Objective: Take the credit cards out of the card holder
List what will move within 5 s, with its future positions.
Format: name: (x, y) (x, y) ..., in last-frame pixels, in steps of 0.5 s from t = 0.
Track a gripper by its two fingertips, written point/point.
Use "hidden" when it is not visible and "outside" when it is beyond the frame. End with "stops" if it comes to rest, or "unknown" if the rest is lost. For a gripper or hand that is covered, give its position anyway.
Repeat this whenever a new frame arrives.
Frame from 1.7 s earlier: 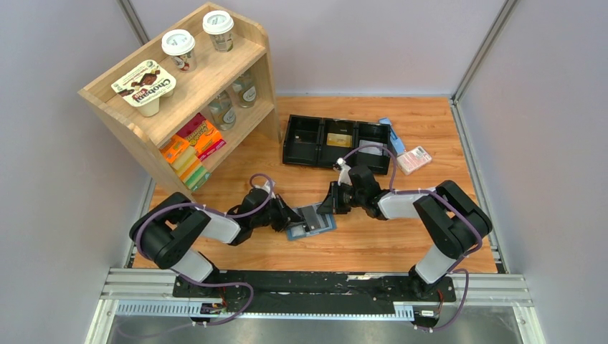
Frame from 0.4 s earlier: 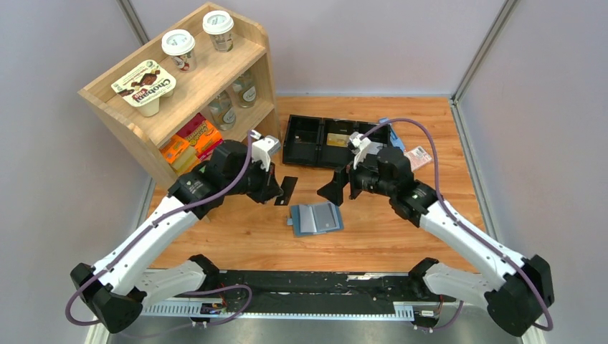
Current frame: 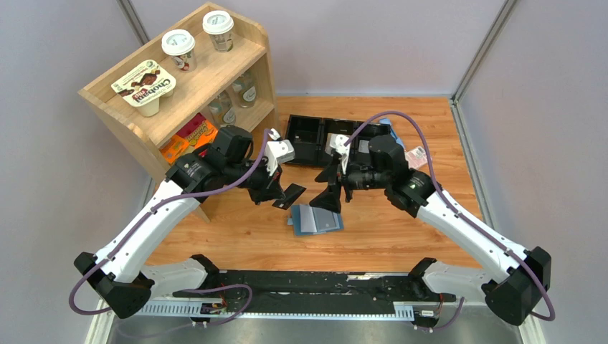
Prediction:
first black credit card: (289, 197) (290, 200) (306, 180) (317, 167) (323, 158) (321, 158) (319, 157) (308, 147) (306, 137) (304, 147) (303, 152)
robot's left gripper: (285, 196)/(285, 196) (288, 201)/(288, 201) (267, 166)/(282, 179) (284, 168)/(296, 171) (301, 162)/(306, 162) (309, 161)/(311, 161) (310, 160)/(310, 160) (303, 149)/(303, 149) (303, 136)/(303, 136) (303, 144)/(304, 144) (290, 148)/(299, 147)
robot's right gripper: (310, 203)/(315, 180) (300, 197)/(300, 197) (313, 181)/(313, 181) (325, 169)/(325, 169) (330, 164)/(330, 164) (328, 162)/(328, 162) (331, 166)/(335, 164) (349, 180)/(369, 175) (356, 187)/(379, 181) stops

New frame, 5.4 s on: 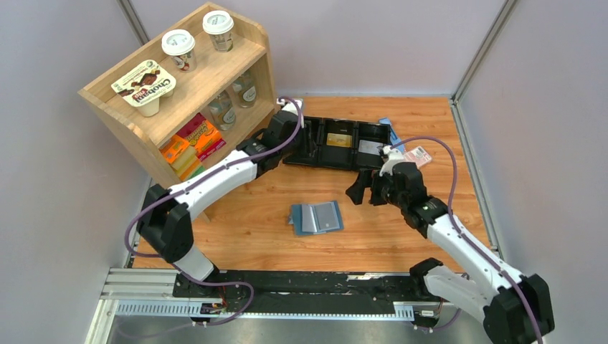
robot's left gripper: (304, 146)/(314, 146) (308, 193)/(313, 194) (300, 218)/(303, 219) (298, 222)/(300, 222) (299, 222)/(300, 222) (299, 222)/(300, 222) (286, 220)/(289, 221) (283, 208)/(287, 208) (302, 198)/(307, 197) (311, 210)/(316, 208) (309, 216)/(314, 215)
robot's right gripper: (346, 192)/(370, 189) (325, 208)/(342, 206) (316, 210)/(330, 209) (317, 210)/(332, 208) (315, 212)/(327, 211) (307, 212)/(322, 210) (295, 219)/(307, 218) (297, 217)/(307, 215) (319, 200)/(329, 199) (327, 213)/(334, 212) (327, 214)/(332, 213)

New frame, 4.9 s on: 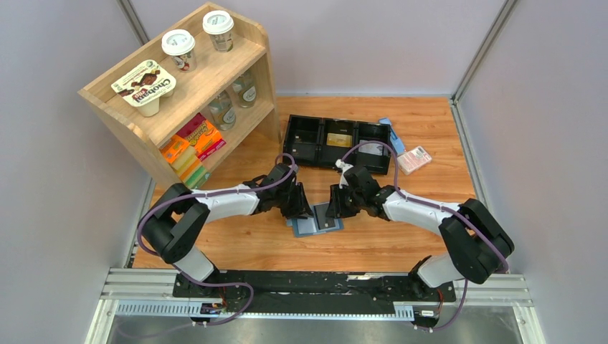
second black credit card: (325, 217) (324, 217) (323, 217) (320, 216) (318, 215) (315, 213) (316, 210) (320, 206) (318, 207) (316, 207) (313, 207)
robot's left gripper: (308, 216)/(313, 215) (311, 217)/(316, 215) (314, 217)/(318, 215) (313, 218)/(313, 217) (313, 214)/(313, 214) (309, 214)/(309, 214) (309, 213)/(309, 213) (314, 206)/(314, 206) (310, 208)/(310, 208) stops
robot's right gripper: (327, 214)/(332, 214) (326, 216)/(331, 215) (324, 216)/(329, 216) (322, 216)/(327, 215) (322, 213)/(325, 213) (320, 210)/(323, 210) (324, 209)/(328, 209) (326, 200)/(329, 200) stops

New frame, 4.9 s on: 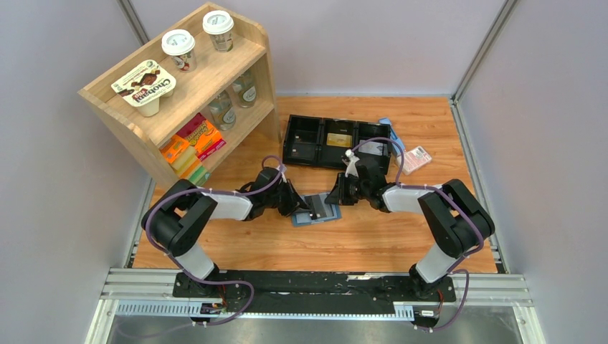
second black credit card: (314, 207) (301, 210) (297, 193) (299, 196) (301, 199) (309, 180) (309, 156) (305, 150) stops
robot's left gripper: (310, 208)/(310, 208) (296, 211)/(296, 211) (293, 194)/(293, 194) (297, 198)/(297, 198) (295, 201)/(295, 202) (266, 169)/(278, 174) (259, 179)/(274, 180) (261, 186)/(275, 187) (271, 193)/(285, 195) (286, 195)/(299, 197) (289, 202)/(300, 204)
robot's right gripper: (326, 201)/(327, 201) (326, 201)/(328, 201) (322, 189)/(330, 187) (317, 191)/(322, 180) (313, 197)/(313, 197) (320, 182)/(320, 182) (316, 146)/(316, 146) (305, 139)/(311, 142) (314, 139)/(331, 143) (330, 190)/(344, 193) (327, 201)/(336, 203)

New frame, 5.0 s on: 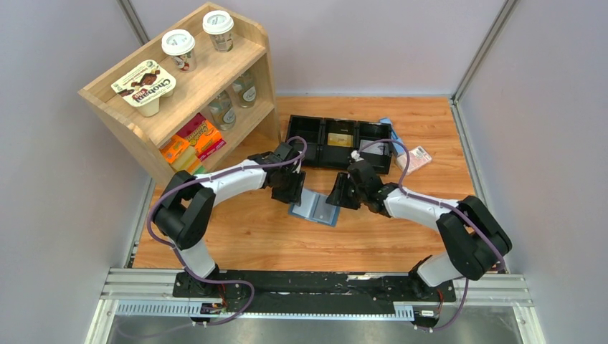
robot's left gripper: (289, 202)/(300, 204) (291, 210)/(294, 210) (293, 212)/(294, 212) (293, 213)/(294, 213) (293, 213)/(294, 213) (294, 215)/(295, 215) (289, 216)/(292, 216) (288, 206)/(294, 206) (304, 202)/(310, 202) (308, 207)/(314, 206) (308, 210)/(314, 209)
robot's right gripper: (327, 201)/(336, 203) (325, 204)/(333, 206) (321, 196)/(333, 197) (319, 197)/(333, 198) (317, 199)/(329, 200) (307, 200)/(318, 200) (297, 204)/(308, 206) (305, 194)/(317, 194) (320, 196)/(331, 196) (322, 201)/(332, 201) (319, 202)/(329, 202)

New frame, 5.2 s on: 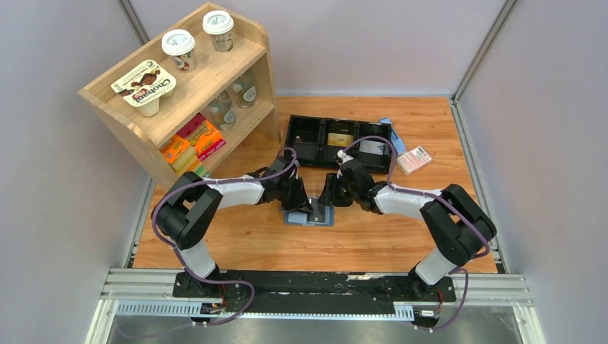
third black credit card: (317, 211) (317, 211) (312, 209) (312, 210) (311, 210) (310, 209) (309, 209) (308, 209) (305, 210) (301, 211) (294, 213)
robot's left gripper: (310, 211)/(313, 210) (311, 210)/(311, 210) (305, 210)/(305, 210) (305, 210)/(305, 210) (305, 210)/(305, 210) (302, 211)/(303, 211) (302, 211)/(303, 211) (301, 210)/(301, 210) (297, 213)/(300, 211) (300, 211)/(300, 211) (290, 213)/(290, 213)

